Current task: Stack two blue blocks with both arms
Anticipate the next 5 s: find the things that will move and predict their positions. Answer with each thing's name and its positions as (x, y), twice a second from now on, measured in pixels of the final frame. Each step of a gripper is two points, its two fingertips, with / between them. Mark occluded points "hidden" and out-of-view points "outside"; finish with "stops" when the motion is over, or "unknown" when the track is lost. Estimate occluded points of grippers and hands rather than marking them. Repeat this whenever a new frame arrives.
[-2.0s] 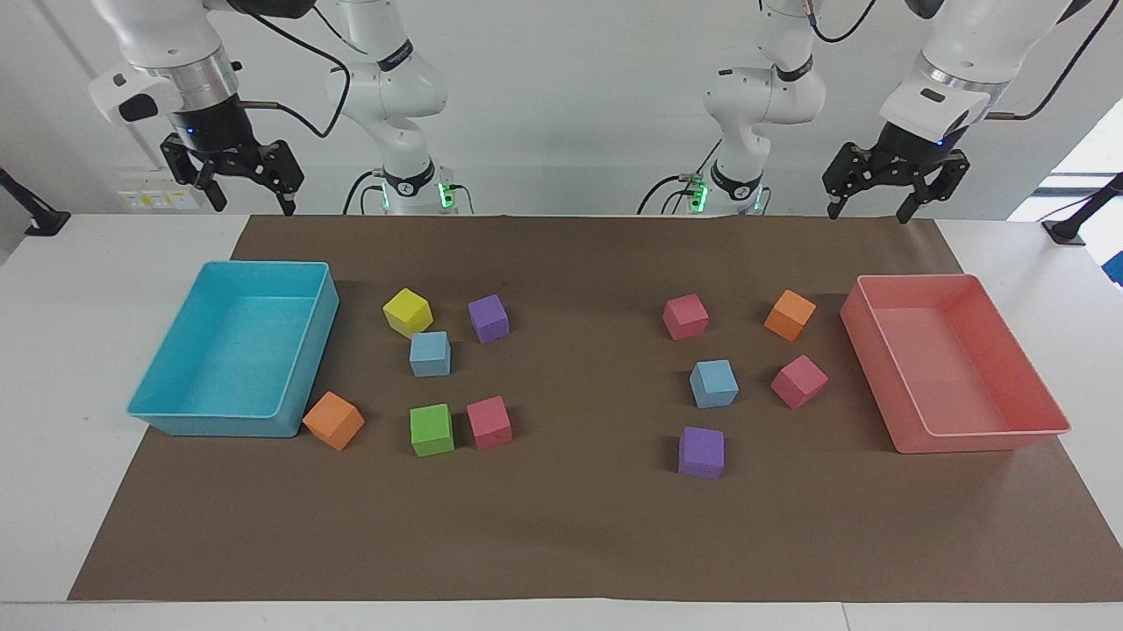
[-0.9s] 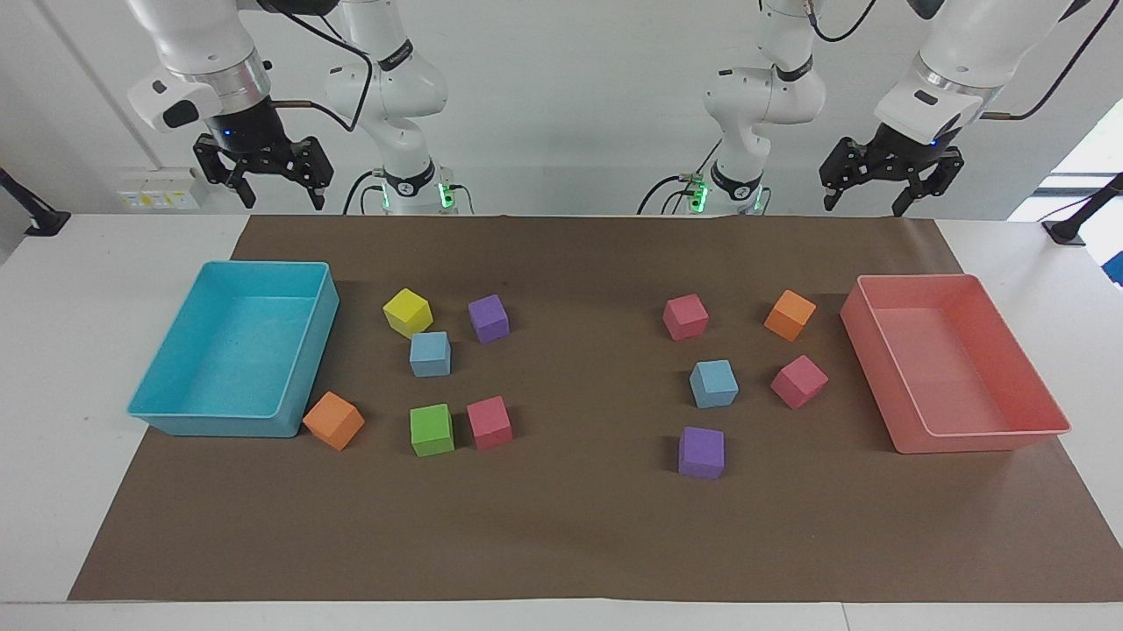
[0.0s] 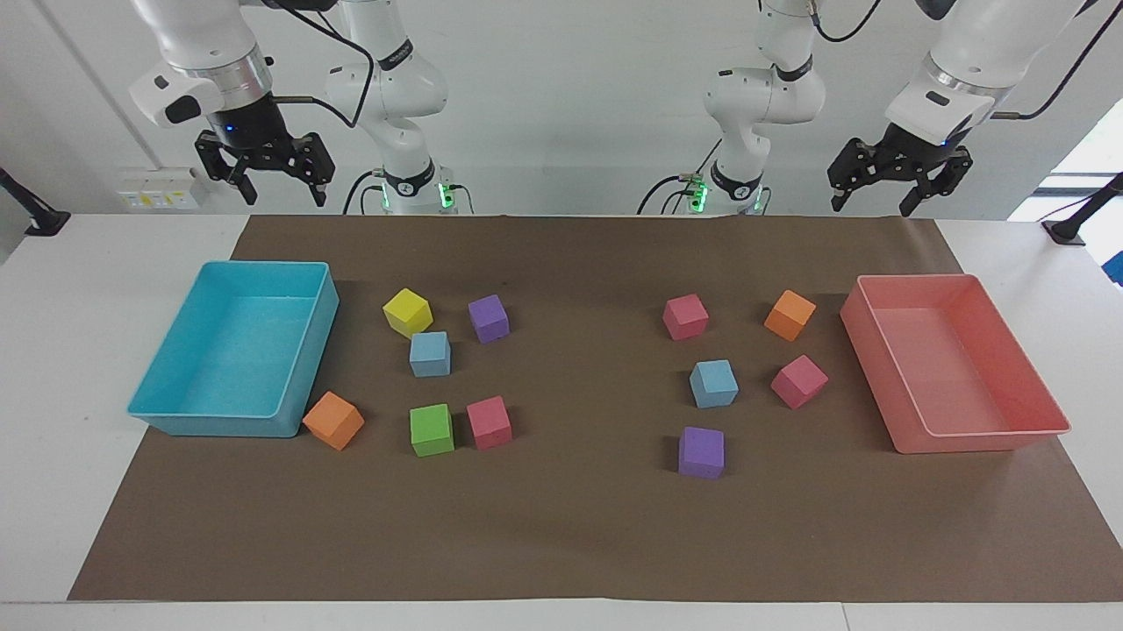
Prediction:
robot's right gripper: (254, 200)/(318, 202) (256, 201)/(320, 203) (279, 228)/(340, 228) (329, 277)/(386, 275) (361, 318)/(415, 313) (378, 340)/(429, 335) (393, 353)/(442, 347) (399, 357)/(446, 351) stops

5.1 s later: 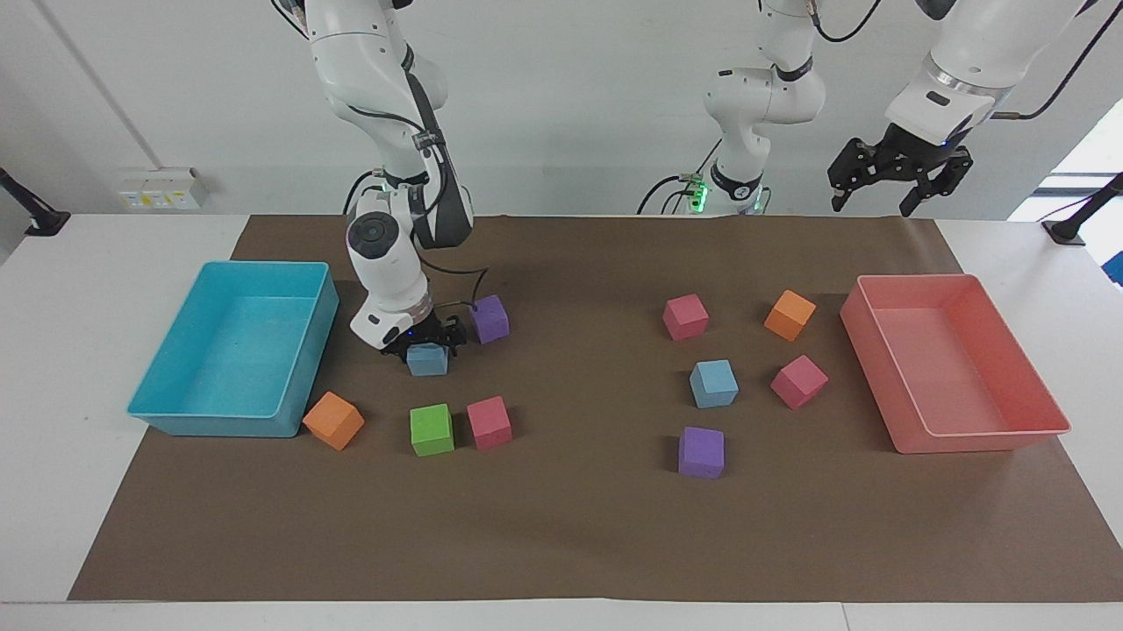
blue block: (428, 354) (426, 355) (420, 344) (447, 321) (509, 326) (559, 338) (577, 348) (590, 349) (592, 353) stops
robot's right gripper: (406, 360)/(452, 355) (414, 362)/(444, 358) (408, 349)/(440, 346) (428, 323)/(463, 320) (496, 329)/(530, 329) (542, 340)/(574, 341) (559, 359)/(590, 360) (574, 354)/(604, 352) (573, 361)/(604, 358) (575, 368)/(606, 365) (571, 366)/(612, 362)

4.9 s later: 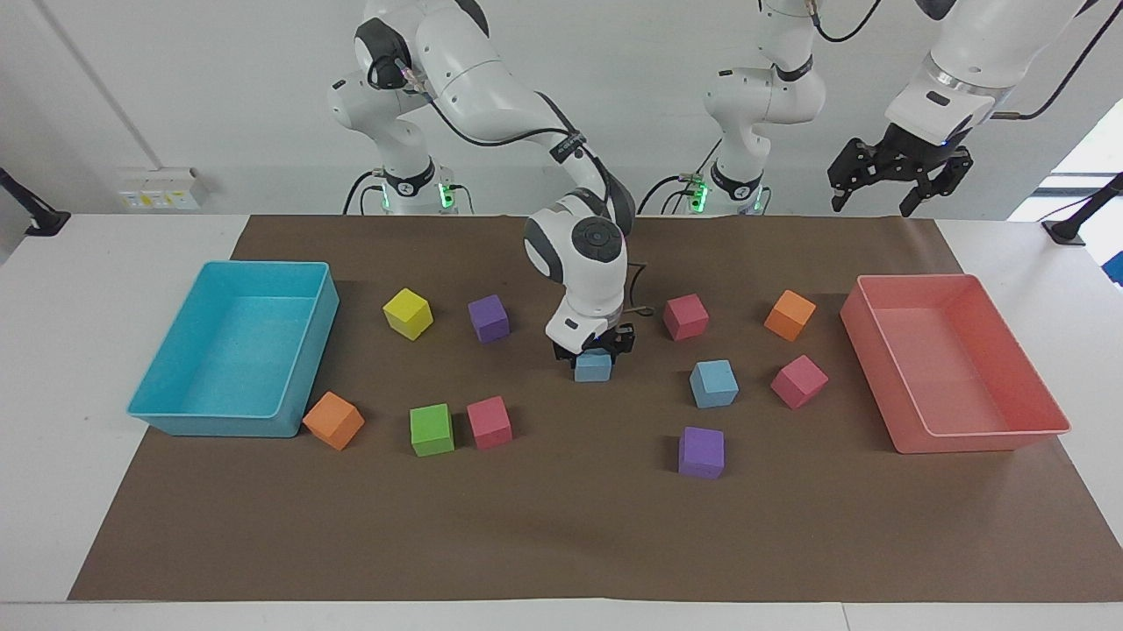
robot's left gripper: (840, 207)/(904, 211) (840, 207)/(904, 211) (841, 210)/(905, 214) (838, 229)/(904, 234) (801, 290)/(864, 296) (742, 340)/(799, 346) (704, 378)/(756, 382) (698, 386)/(748, 388) (697, 391)/(745, 392) (698, 392)/(741, 392) (704, 392)/(732, 392)
robot's right gripper: (573, 367)/(608, 364) (570, 357)/(618, 352) (536, 335)/(589, 332) (510, 346)/(559, 341) (527, 349)/(546, 346) (534, 351)/(535, 351) (548, 358)/(549, 358) (554, 363)/(555, 363) stops

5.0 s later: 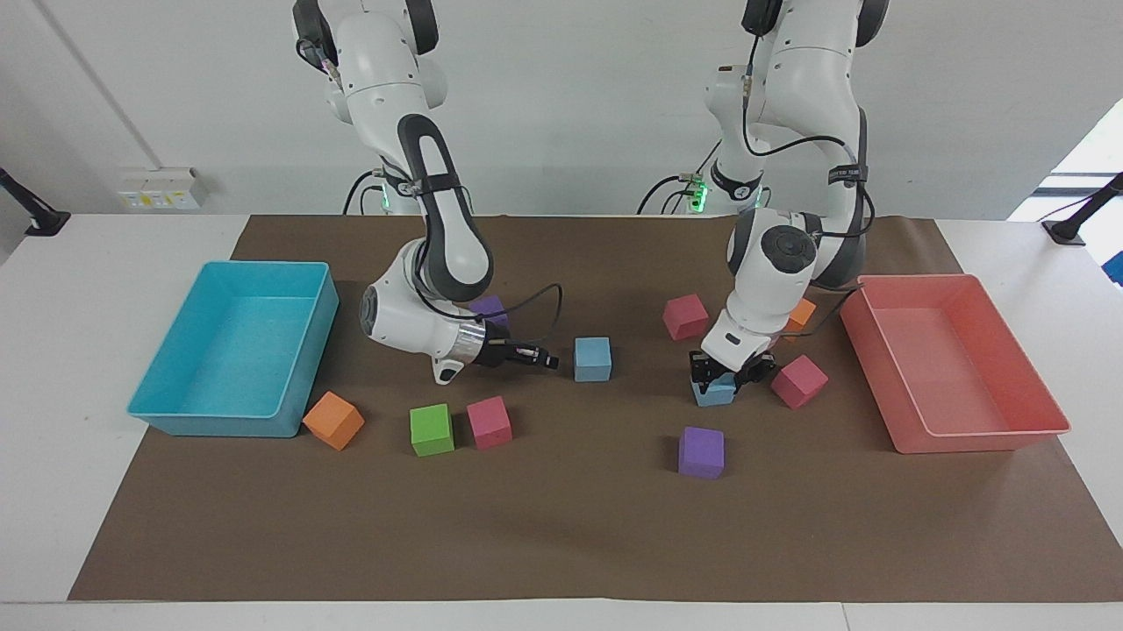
blue block: (712, 382) (712, 382) (697, 371) (654, 352) (610, 346) (598, 345) stops
robot's left gripper: (704, 392)/(732, 392) (704, 391)/(732, 391) (704, 378)/(732, 377) (643, 356)/(673, 355) (597, 352)/(627, 352) (583, 352)/(612, 352) (578, 350)/(607, 351) (580, 350)/(608, 351) (580, 350)/(609, 351) (574, 348)/(614, 349) (573, 339)/(623, 340)

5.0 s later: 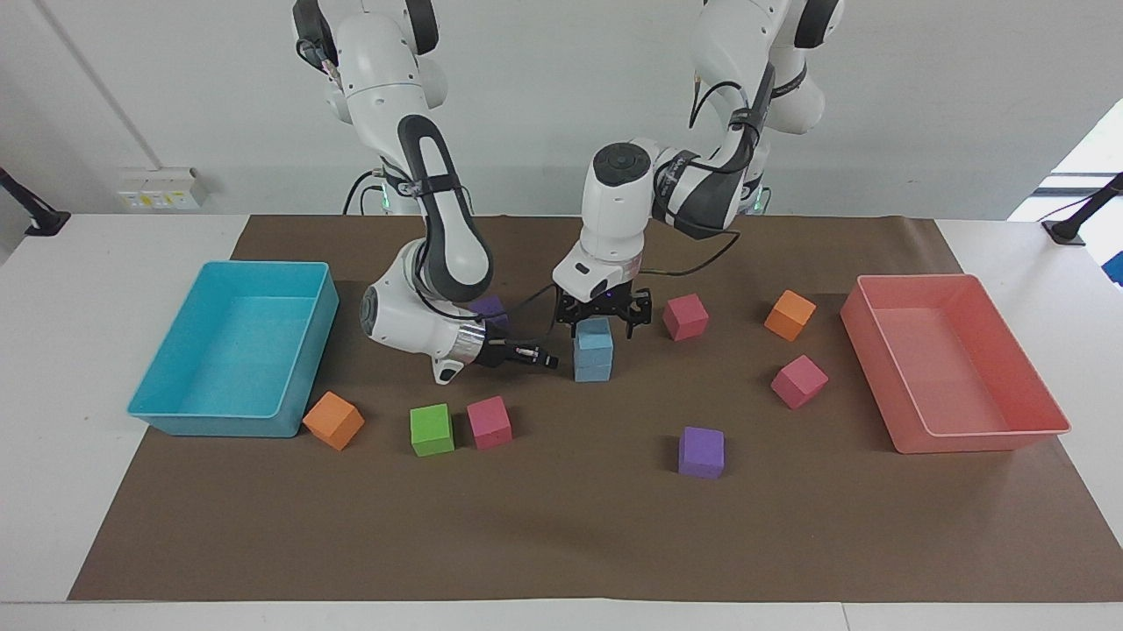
robot's left gripper: (575, 337)/(625, 337) (646, 300)/(701, 300) (769, 264)/(831, 266) (841, 230)/(905, 232) (851, 212)/(916, 214) (849, 211)/(914, 213) (850, 212)/(914, 216) (848, 210)/(912, 214) (849, 211)/(914, 216) (860, 215)/(924, 219) (863, 215)/(927, 219)
robot's right gripper: (554, 366)/(554, 366) (551, 366)/(551, 366) (504, 364)/(521, 362) (435, 361)/(484, 355) (374, 343)/(429, 339) (322, 295)/(380, 294) (279, 231)/(342, 233) (249, 190)/(315, 191) (238, 184)/(303, 183) stops

